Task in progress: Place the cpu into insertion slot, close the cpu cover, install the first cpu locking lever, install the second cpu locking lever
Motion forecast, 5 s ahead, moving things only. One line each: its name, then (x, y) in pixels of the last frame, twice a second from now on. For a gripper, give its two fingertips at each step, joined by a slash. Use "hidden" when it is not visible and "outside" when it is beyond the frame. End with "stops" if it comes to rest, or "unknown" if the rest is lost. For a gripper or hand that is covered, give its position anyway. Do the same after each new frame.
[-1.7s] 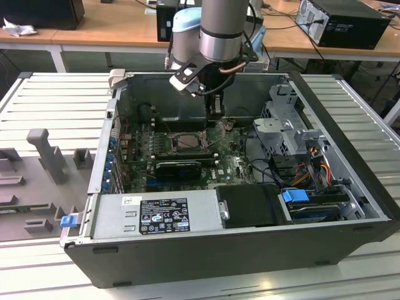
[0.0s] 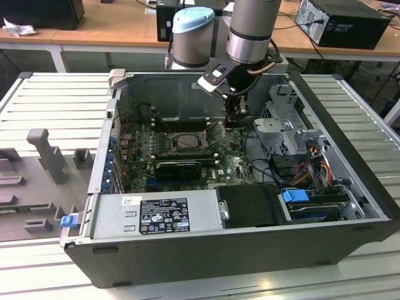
metal cpu socket cover: (214, 134) (214, 134) (214, 134) (214, 134) (214, 134) (213, 134) (212, 134) (209, 133) (207, 133) (204, 133) (201, 134)
gripper: (229, 133)/(229, 133) (232, 133)/(232, 133) (233, 134)/(233, 134) (233, 136)/(233, 136) (232, 137)/(232, 137) (230, 137)/(230, 137) (228, 137)/(228, 137) (227, 137)/(227, 137) (225, 137)/(225, 137) (221, 137)/(221, 137) (216, 138)/(216, 137)

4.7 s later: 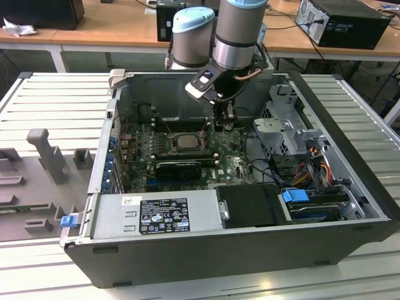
metal cpu socket cover: (203, 133) (200, 135) (196, 137) (192, 139) (189, 141) stops
gripper: (219, 137)/(219, 137) (215, 138)/(215, 137) (211, 138)/(211, 138) (207, 138)/(207, 138) (205, 139)/(205, 139) (204, 141)/(204, 141) (197, 142)/(197, 142) (193, 142)/(192, 142) (189, 142)/(189, 142) stops

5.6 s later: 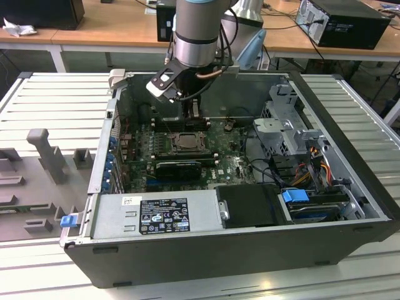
gripper: (188, 138)/(188, 138) (188, 134)/(188, 134) (188, 131)/(188, 131) stops

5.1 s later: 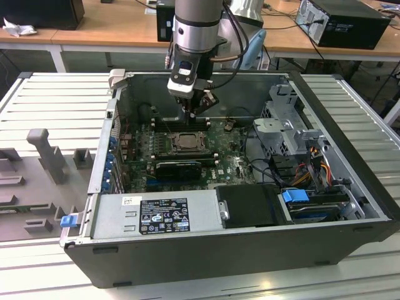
gripper: (189, 131)/(189, 131) (190, 131)/(190, 131) (192, 131)/(192, 131) (192, 131)/(192, 131) (192, 131)/(192, 131) (192, 131)/(192, 131) (192, 131)/(192, 131) (192, 131)/(192, 131) (185, 132)/(185, 132) (176, 133)/(176, 133) (164, 133)/(164, 133)

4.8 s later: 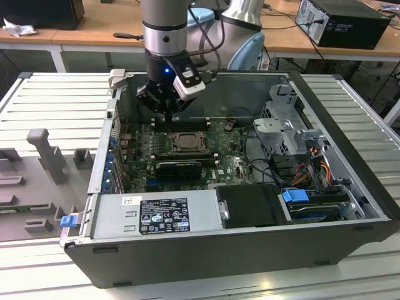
wire cpu locking lever: (166, 124) (166, 124) (166, 124) (166, 124) (167, 124) (168, 124) (171, 123) (177, 125) (184, 127) stops
gripper: (168, 133)/(168, 133) (158, 133)/(157, 133) (155, 130)/(155, 130) (154, 126)/(153, 126) (155, 126)/(155, 126) (159, 125)/(159, 125) (164, 125)/(164, 125) (169, 125)/(169, 125) (175, 125)/(174, 125) (179, 124)/(179, 124) (179, 123)/(178, 123)

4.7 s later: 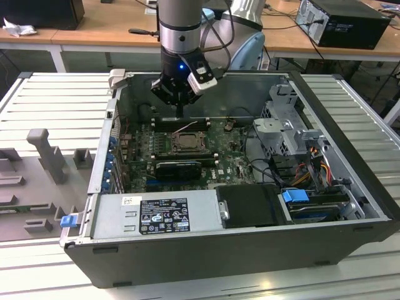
gripper: (179, 123)/(178, 123) (179, 124)/(179, 124) (184, 126)/(184, 126) (185, 128)/(185, 128) (185, 128)/(185, 128) (185, 128)/(185, 128) (186, 128)/(185, 128) (187, 129)/(187, 129) (188, 130)/(188, 130) (189, 131)/(189, 131) (191, 132)/(190, 132)

